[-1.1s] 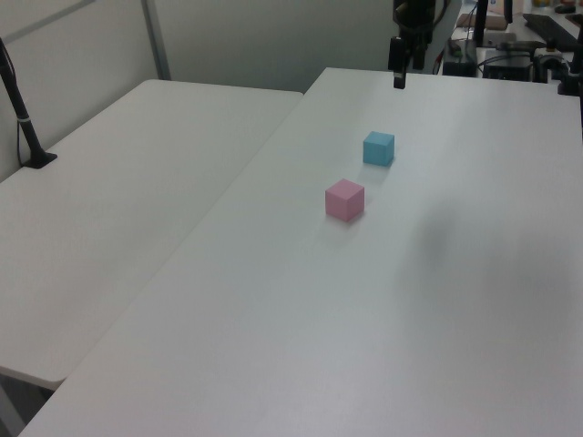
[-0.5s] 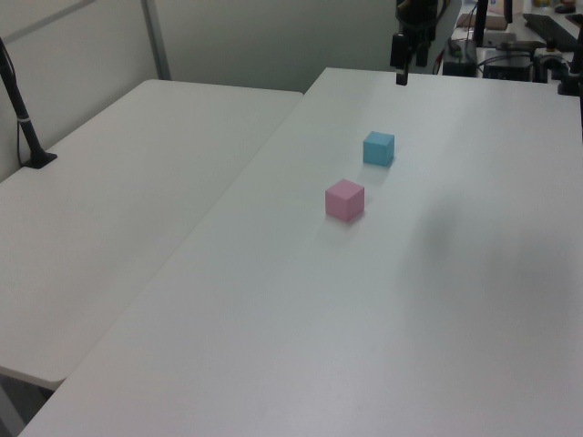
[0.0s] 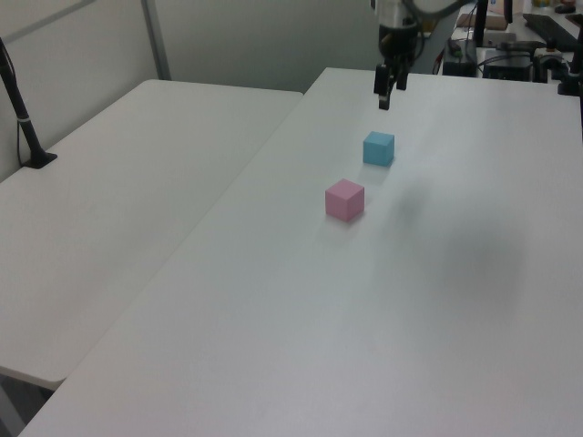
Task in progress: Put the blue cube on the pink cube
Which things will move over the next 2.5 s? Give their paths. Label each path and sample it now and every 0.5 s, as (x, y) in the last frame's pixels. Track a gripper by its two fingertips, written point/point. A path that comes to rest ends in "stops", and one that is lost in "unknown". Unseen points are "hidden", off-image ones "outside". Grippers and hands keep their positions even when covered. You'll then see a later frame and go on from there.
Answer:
blue cube: (379, 148) (379, 148) (375, 147) (368, 144) (353, 160) (347, 174)
gripper: (401, 91)/(385, 110) (397, 120)/(381, 139) (387, 138)/(374, 155) (375, 135)/(366, 146) (359, 151)/(348, 163) (356, 164)/(340, 180)

